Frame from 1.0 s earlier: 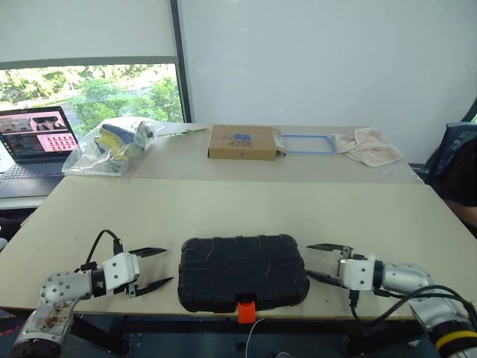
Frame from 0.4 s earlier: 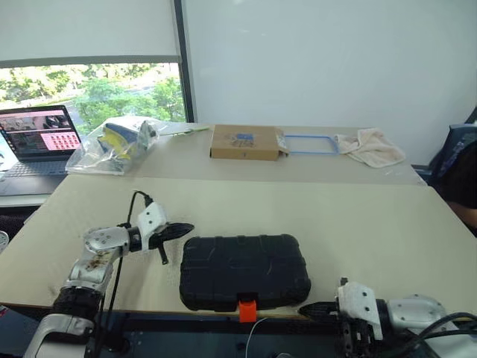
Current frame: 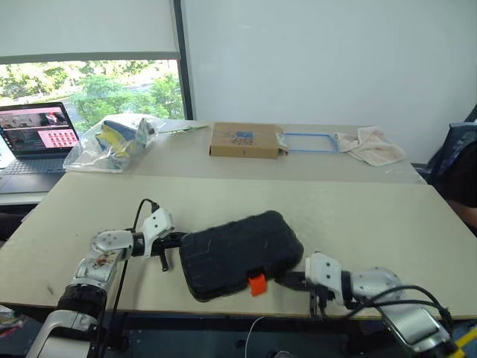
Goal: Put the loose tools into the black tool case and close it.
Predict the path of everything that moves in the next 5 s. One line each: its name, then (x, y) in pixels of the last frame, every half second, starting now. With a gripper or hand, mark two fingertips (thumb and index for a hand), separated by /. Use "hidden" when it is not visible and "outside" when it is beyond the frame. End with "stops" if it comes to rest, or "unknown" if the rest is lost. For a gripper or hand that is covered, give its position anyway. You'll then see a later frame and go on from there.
black tool case with orange latch: (241, 255) (234, 243) (233, 243) (233, 243) (231, 242) (231, 242) (231, 242) (227, 243) (226, 242) stops
left gripper: (189, 234)/(188, 237) (193, 233)/(192, 236) (218, 228)/(216, 231) (229, 229)/(227, 231) (228, 227)/(226, 230) (229, 228)/(227, 230) (227, 227)/(225, 230) (224, 228)/(221, 230) stops
right gripper: (274, 277)/(275, 280) (279, 259)/(279, 261) (283, 286)/(284, 289) (266, 271)/(266, 273) (260, 266)/(260, 268) (268, 272)/(268, 274) (265, 266)/(266, 268) (253, 265)/(253, 267) (251, 265)/(251, 267) stops
human hand on the left: outside outside outside outside outside outside (2, 187)/(19, 187) (1, 183)/(7, 183) (33, 166)/(57, 153) (45, 168)/(72, 160) (7, 187)/(16, 185)
human hand on the right: outside (40, 339)/(39, 345) outside (54, 325)/(57, 333) outside outside outside outside outside (92, 211)/(117, 219) outside

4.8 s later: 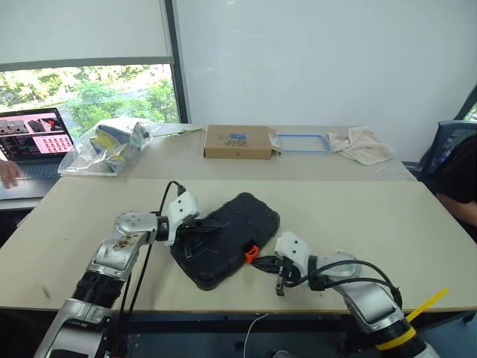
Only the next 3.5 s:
black tool case with orange latch: (225, 241) (223, 240) (221, 237) (219, 235) (218, 234) (218, 234) (217, 235) (213, 235)
right gripper: (250, 262)/(250, 264) (249, 260)/(249, 262) (248, 256)/(248, 258) (248, 250)/(249, 252) (255, 245)/(256, 247) (251, 246)/(252, 248) (247, 248)/(248, 250) (243, 246)/(244, 248)

